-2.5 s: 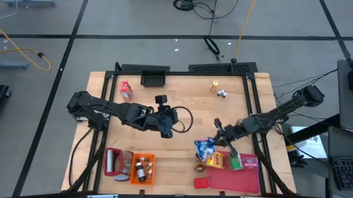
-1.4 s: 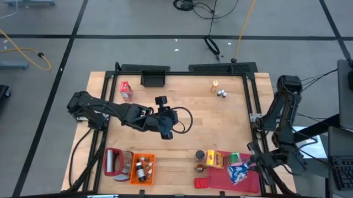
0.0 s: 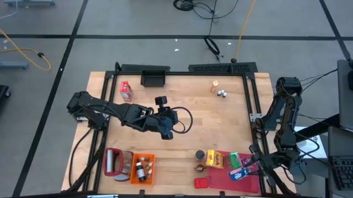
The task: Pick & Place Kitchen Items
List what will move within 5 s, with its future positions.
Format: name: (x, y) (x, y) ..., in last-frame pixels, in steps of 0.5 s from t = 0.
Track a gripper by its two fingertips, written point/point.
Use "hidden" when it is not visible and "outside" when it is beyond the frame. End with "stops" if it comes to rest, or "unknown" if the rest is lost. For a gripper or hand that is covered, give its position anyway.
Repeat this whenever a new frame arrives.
robot's right gripper: (245, 175)/(243, 170) (246, 176)/(243, 170) (242, 174)/(239, 167) (242, 167)/(240, 159) (230, 129)/(232, 124) (221, 111)/(224, 107) (225, 103)/(228, 100) (224, 100)/(227, 98) (224, 98)/(228, 95) (221, 96)/(225, 93) (222, 95)/(223, 95)

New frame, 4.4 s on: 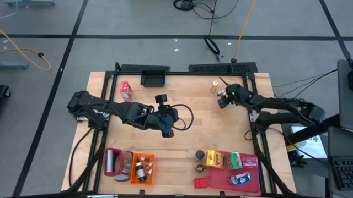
small white-capped bottle: (224, 95) (224, 95) (223, 96) (214, 110) (208, 120) (199, 121) (195, 120) (194, 119) (189, 120) (188, 119) hidden
robot's left gripper: (177, 109)/(178, 114) (177, 109)/(178, 114) (175, 109)/(176, 114) (176, 110)/(177, 115) (187, 117)/(188, 121) (189, 118)/(190, 122) (189, 120)/(190, 124) (190, 115)/(192, 122) (189, 118)/(190, 120) (185, 116)/(186, 118) (160, 130)/(160, 131)
robot's right gripper: (221, 96)/(226, 94) (222, 95)/(223, 94) (220, 101)/(222, 100) (209, 112)/(210, 110) (206, 121)/(206, 119) (195, 122)/(195, 120) (192, 120)/(192, 118) (192, 120)/(192, 118) (185, 122)/(186, 120) (186, 124)/(186, 120) (188, 125)/(188, 120)

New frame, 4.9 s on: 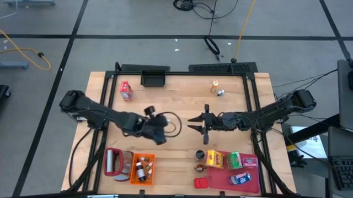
robot's left gripper: (164, 123)/(165, 125) (145, 150)/(146, 152) (143, 162)/(144, 164) (143, 163)/(144, 166) (144, 158)/(145, 162) (150, 127)/(152, 131) (161, 114)/(163, 117) (165, 112)/(167, 116) stops
robot's right gripper: (187, 125)/(188, 120) (188, 124)/(188, 120) (188, 124)/(188, 120) (188, 124)/(188, 120) (188, 124)/(188, 120) (189, 113)/(190, 110) (205, 95)/(208, 92) (212, 89)/(217, 86) (209, 86)/(215, 83) stops

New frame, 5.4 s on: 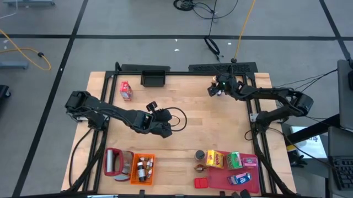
yellow bottle with white cap: (214, 83) (213, 83) (208, 86) (199, 103) (194, 116) (193, 117) (191, 118) (183, 119) (170, 131) (155, 148) (148, 156)
robot's left gripper: (167, 113)/(169, 117) (167, 113)/(169, 117) (170, 113)/(172, 117) (178, 117)/(180, 121) (181, 119)/(182, 123) (184, 117)/(187, 126) (188, 120)/(190, 124) (185, 121)/(186, 125) (165, 128)/(167, 131) (151, 152)/(153, 156) (141, 163)/(143, 166)
robot's right gripper: (211, 83)/(217, 80) (211, 81)/(215, 79) (204, 84)/(208, 82) (196, 109)/(197, 104) (191, 119)/(192, 114) (190, 121)/(190, 116) (188, 123)/(188, 118) (188, 124)/(188, 119) (192, 130)/(191, 124) stops

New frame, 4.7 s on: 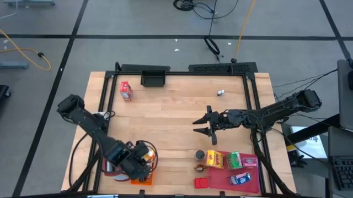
yellow bottle with white cap: (149, 156) (147, 156) (147, 155) (149, 152) (151, 149) (151, 151) (151, 155) (151, 161) (149, 168) (147, 173) (147, 173)
robot's left gripper: (145, 159)/(147, 162) (140, 164)/(143, 167) (141, 164)/(144, 166) (140, 161)/(143, 163) (144, 156)/(146, 159) (145, 155)/(147, 158) (141, 162)/(143, 165) (140, 165)/(143, 171) (145, 158)/(148, 164) (152, 137)/(156, 142) (155, 122)/(159, 128)
robot's right gripper: (193, 130)/(192, 124) (193, 130)/(192, 124) (193, 130)/(192, 124) (193, 129)/(192, 124) (193, 129)/(192, 124) (193, 129)/(192, 124) (193, 129)/(192, 124) (193, 129)/(192, 124) (196, 107)/(198, 102) (213, 91)/(216, 89) (218, 91)/(222, 89)

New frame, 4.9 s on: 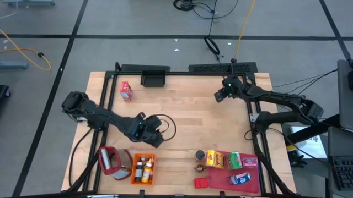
small white-capped bottle: hidden hidden hidden hidden hidden (195, 122) (185, 127) (179, 127) (178, 128) (173, 138) (161, 152)
robot's left gripper: (155, 124)/(159, 129) (156, 119)/(160, 124) (158, 120)/(162, 125) (159, 120)/(163, 125) (164, 121)/(168, 126) (175, 122)/(178, 128) (180, 123)/(183, 130) (180, 127)/(182, 133) (180, 130)/(181, 132) (173, 138)/(173, 140) (157, 154)/(157, 156)
robot's right gripper: (218, 91)/(221, 89) (221, 92)/(224, 89) (220, 92)/(223, 91) (220, 93)/(221, 92) (208, 102)/(209, 101) (195, 121)/(195, 119) (185, 127)/(185, 125) (179, 128)/(179, 126) stops

